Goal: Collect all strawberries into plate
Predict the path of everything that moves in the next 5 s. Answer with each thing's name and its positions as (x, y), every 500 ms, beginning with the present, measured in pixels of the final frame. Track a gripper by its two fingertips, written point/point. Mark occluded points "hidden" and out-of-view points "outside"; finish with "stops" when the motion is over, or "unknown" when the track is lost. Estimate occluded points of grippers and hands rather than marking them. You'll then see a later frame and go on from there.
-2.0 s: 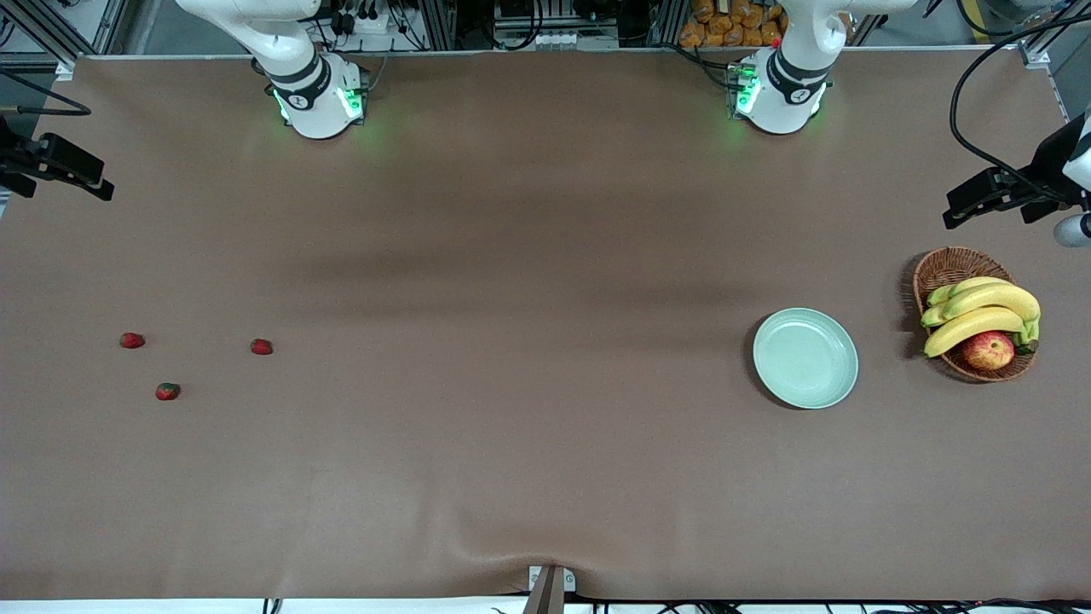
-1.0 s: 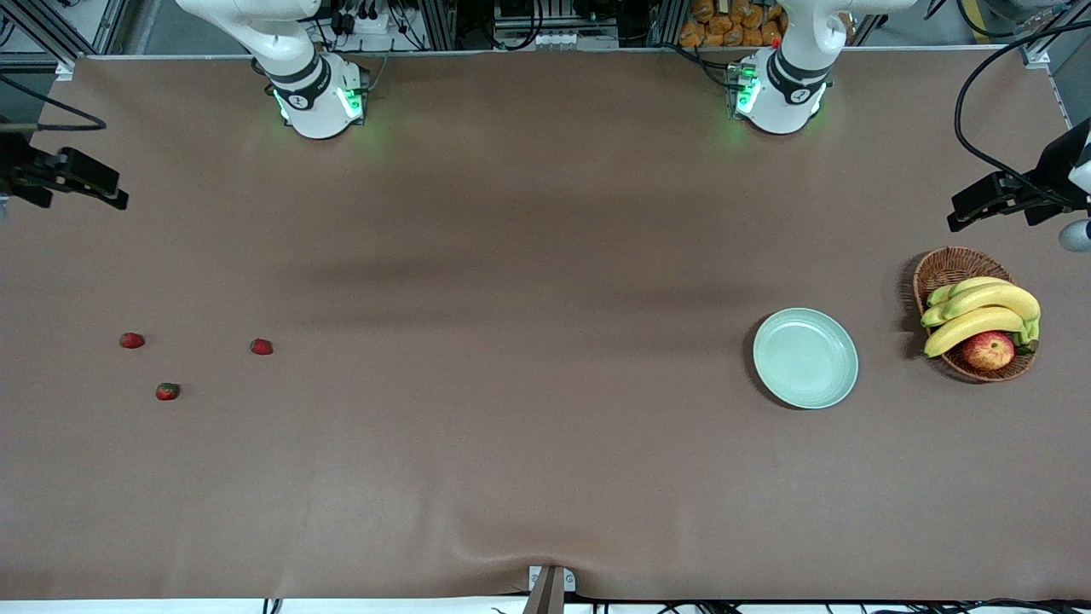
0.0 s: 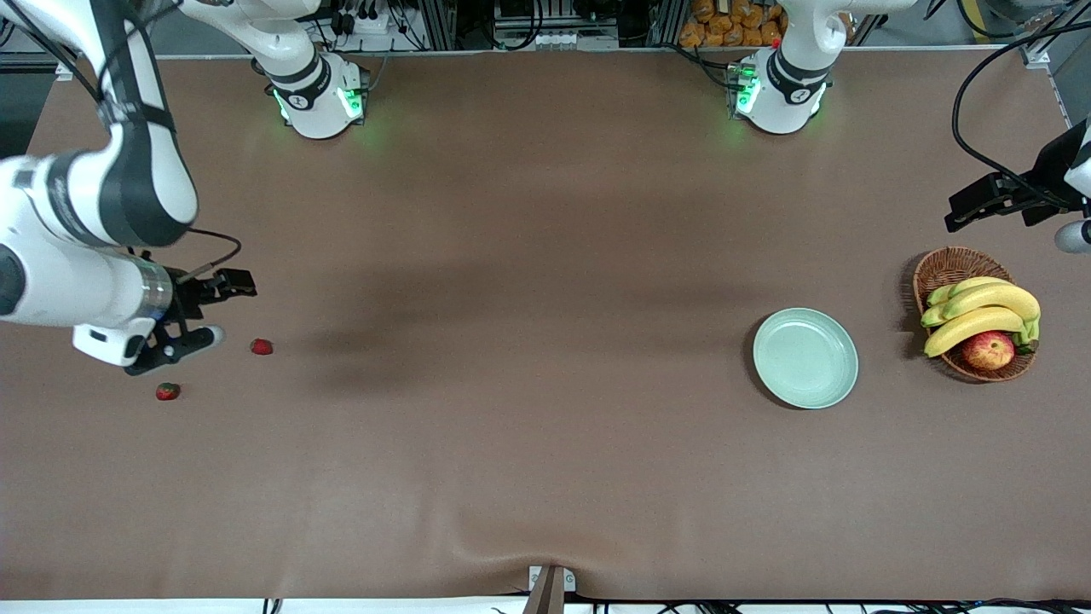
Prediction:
red strawberry: (261, 346) (261, 346) (262, 347) (262, 348) hidden hidden (275, 364) (334, 367) hidden hidden hidden
robot's left gripper: (950, 227)/(1021, 220) (947, 228)/(1017, 222) (944, 229)/(1015, 223) (944, 230)/(1014, 224) (942, 232)/(1012, 226) (939, 235)/(1009, 228) (939, 235)/(1009, 228) (938, 235)/(1008, 229) (935, 237)/(1004, 231) (931, 237)/(999, 232) (913, 246)/(980, 242)
robot's right gripper: (202, 311)/(251, 290) (223, 343)/(262, 312) (228, 370)/(257, 334) (234, 372)/(261, 335) (237, 370)/(263, 334) (249, 360)/(258, 347) (263, 370)/(272, 357) (337, 370)/(347, 357) (429, 346)/(441, 337) (526, 316)/(541, 310) (572, 311)/(586, 307)

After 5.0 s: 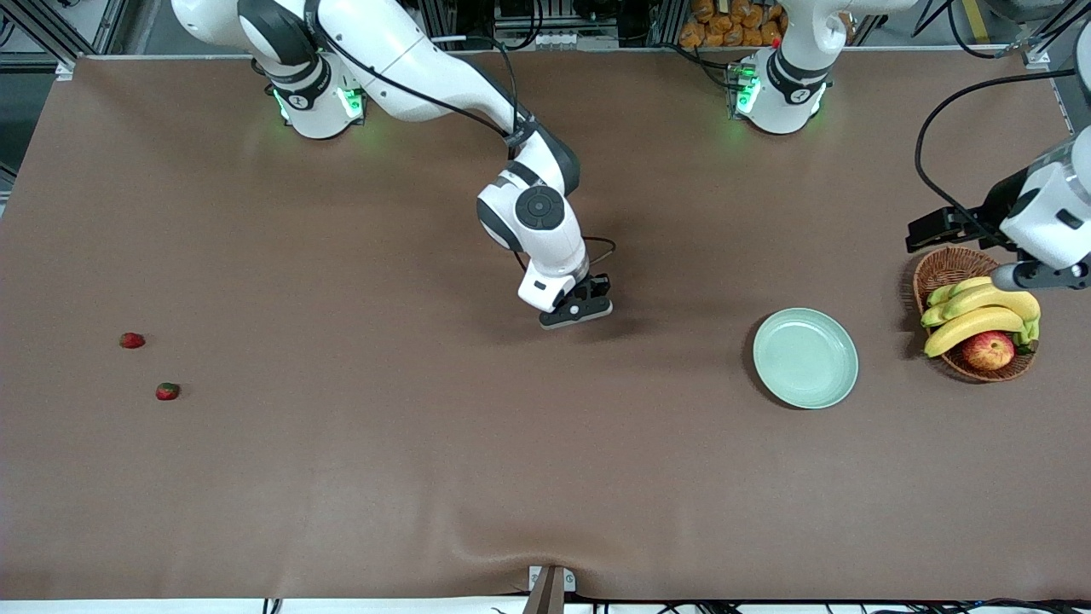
robot's left gripper: (911, 247)/(977, 243) (873, 261)/(936, 260) (818, 282)/(879, 281) (726, 315)/(784, 314) (667, 327)/(722, 330) (615, 334)/(666, 339) (577, 336)/(625, 338) (561, 335)/(605, 335) (565, 336)/(604, 336) (567, 334)/(602, 334) (573, 330)/(595, 330)
robot's right gripper: (573, 312)/(587, 308) (558, 325)/(589, 318) (473, 342)/(521, 339) (366, 352)/(415, 354) (226, 367)/(275, 360) (169, 346)/(213, 330) (121, 335)/(164, 312) (113, 351)/(149, 318) (113, 356)/(145, 322) (121, 350)/(138, 331) (123, 361)/(135, 349)

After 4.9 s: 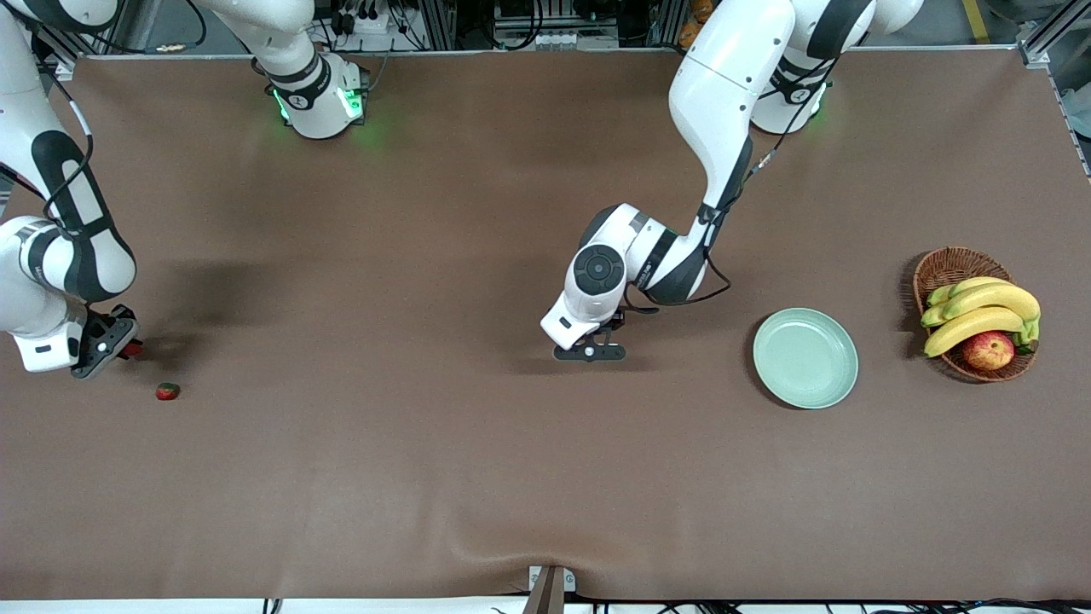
red strawberry: (131, 350) (140, 370) (193, 379) (198, 380) (215, 375) hidden hidden hidden hidden hidden hidden
robot's left gripper: (569, 329)/(597, 329) (574, 331)/(591, 331) (596, 343)/(615, 344) (691, 383)/(711, 383) (745, 386)/(765, 387) (790, 375)/(810, 376) (788, 374)/(818, 376) (781, 376)/(828, 379) (776, 380)/(824, 384) (745, 377)/(793, 383) (693, 370)/(742, 376)
robot's right gripper: (123, 354)/(134, 342) (133, 376)/(145, 362) (190, 387)/(201, 373) (190, 388)/(202, 374) (207, 380)/(218, 366) (255, 381)/(268, 368) (382, 358)/(396, 347) (503, 338)/(517, 329) (571, 334)/(584, 325) (584, 344)/(597, 335) (563, 365)/(595, 343)

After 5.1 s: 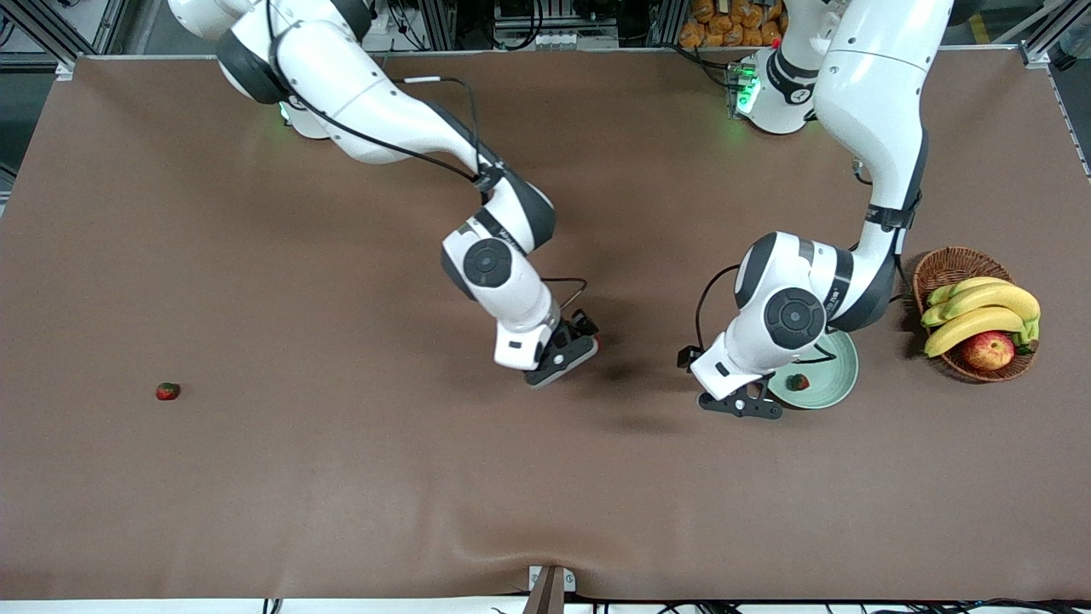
red strawberry: (167, 391) (167, 391) (167, 391) (167, 391) (167, 391) (167, 391) (167, 391) (168, 392) (175, 397) (230, 400) (358, 389)
robot's left gripper: (690, 369)/(739, 375) (642, 352)/(690, 359) (597, 334)/(643, 340) (579, 340)/(624, 346) (577, 343)/(615, 348) (575, 340)/(607, 345) (578, 340)/(605, 344) (583, 348)/(600, 351) (629, 362)/(647, 363) (704, 367)/(723, 368) (760, 359)/(778, 359)
robot's right gripper: (547, 371)/(585, 346) (394, 383)/(442, 366) (237, 384)/(288, 375) (149, 375)/(202, 369) (133, 389)/(181, 380) (134, 391)/(180, 382) (141, 390)/(185, 383) (162, 388)/(178, 386) (158, 397)/(174, 393) (213, 404)/(227, 396) (356, 391)/(369, 378)

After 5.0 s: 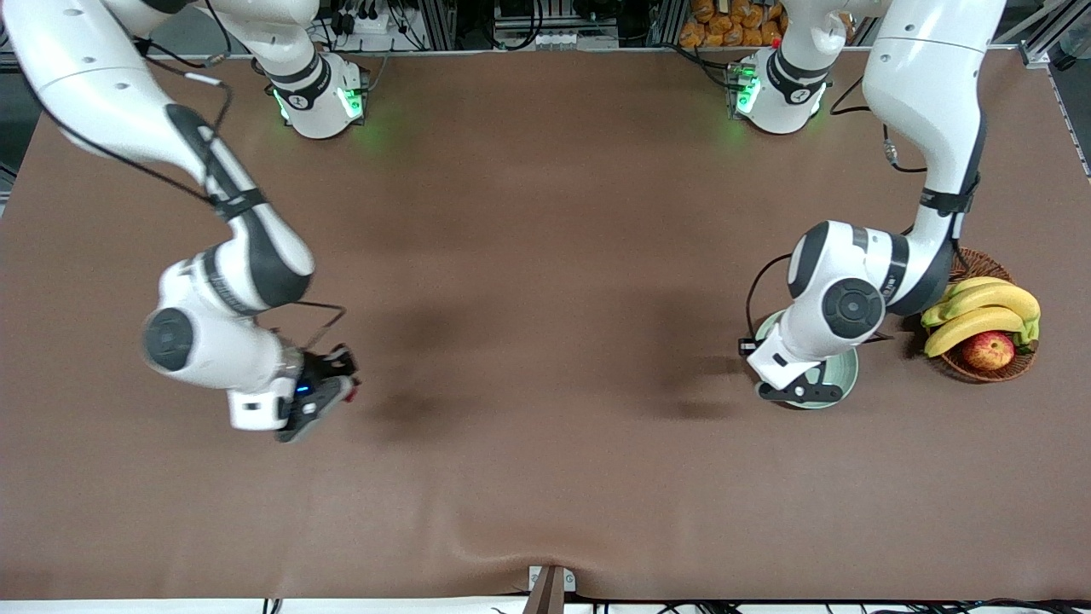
red strawberry: (344, 392) (507, 353) (572, 345) (595, 340) (600, 339) (600, 339) hidden hidden hidden hidden hidden
robot's left gripper: (756, 358)/(774, 359) (772, 359)/(791, 360) (762, 358)/(809, 360) (748, 364)/(797, 368) (698, 362)/(747, 366) (647, 350)/(695, 354) (604, 339)/(650, 343) (578, 339)/(622, 342) (585, 344)/(612, 346) (594, 348)/(608, 348) (646, 359)/(661, 360)
robot's right gripper: (341, 394)/(354, 382) (500, 357)/(512, 345) (566, 348)/(577, 337) (588, 343)/(606, 327) (531, 378)/(571, 353) (407, 376)/(455, 357) (291, 343)/(344, 332) (190, 315)/(247, 306) (115, 268)/(177, 260) (63, 225)/(129, 219) (33, 194)/(102, 194)

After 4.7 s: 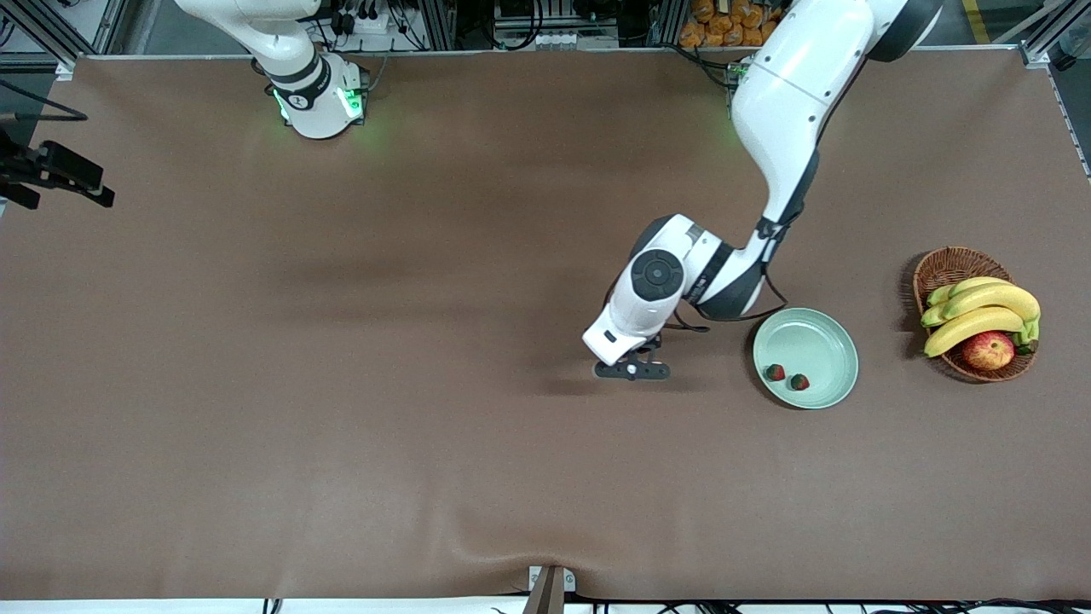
robot's left gripper: (606, 352)/(620, 352) (689, 363)/(705, 364) (767, 363)/(782, 365) (808, 361)/(823, 363) (796, 366)/(833, 371) (797, 373)/(845, 380) (806, 382)/(855, 389) (823, 401)/(876, 410) (860, 408)/(922, 417) (861, 387)/(925, 397) (880, 330)/(951, 341)
robot's right gripper: (43, 205)/(112, 203) (34, 192)/(102, 197) (33, 191)/(100, 198) (34, 191)/(101, 197) (34, 191)/(101, 197) (36, 192)/(105, 197) (33, 191)/(103, 196) (29, 191)/(100, 196) (25, 192)/(96, 197) (10, 202)/(84, 209) (11, 202)/(84, 208)

